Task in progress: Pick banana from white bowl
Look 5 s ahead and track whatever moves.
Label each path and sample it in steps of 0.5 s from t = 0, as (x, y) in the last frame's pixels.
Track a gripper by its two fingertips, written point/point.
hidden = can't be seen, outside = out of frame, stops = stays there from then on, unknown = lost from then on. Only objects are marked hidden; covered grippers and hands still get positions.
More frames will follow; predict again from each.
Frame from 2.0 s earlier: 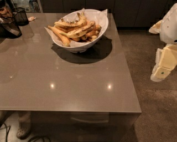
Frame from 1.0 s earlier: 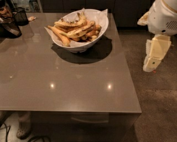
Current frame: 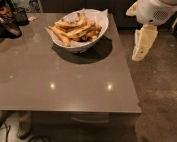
robot gripper: (136, 60)/(127, 14) (129, 53)/(120, 9) (123, 46)/(113, 4) (116, 40)/(105, 1) (104, 33)/(95, 0) (94, 28)/(87, 3) (85, 24)/(79, 12) (84, 27)/(78, 18) (85, 32)/(78, 21) (86, 35)/(79, 22) (87, 37)/(79, 21)

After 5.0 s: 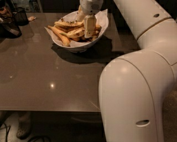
spotted yellow banana: (80, 31) (80, 31) (80, 31) (80, 31) (80, 31) (80, 31) (82, 27) (82, 23) (82, 20) (82, 23) (81, 31)
robot gripper: (87, 37)/(79, 21) (87, 37)/(80, 24) (87, 38)/(80, 26) (87, 38)/(80, 27) (86, 37)/(81, 29) (86, 37)/(82, 29) (88, 35)/(84, 26) (87, 31)/(83, 21) (87, 29)/(83, 18) (88, 31)/(83, 20) (87, 40)/(82, 28)

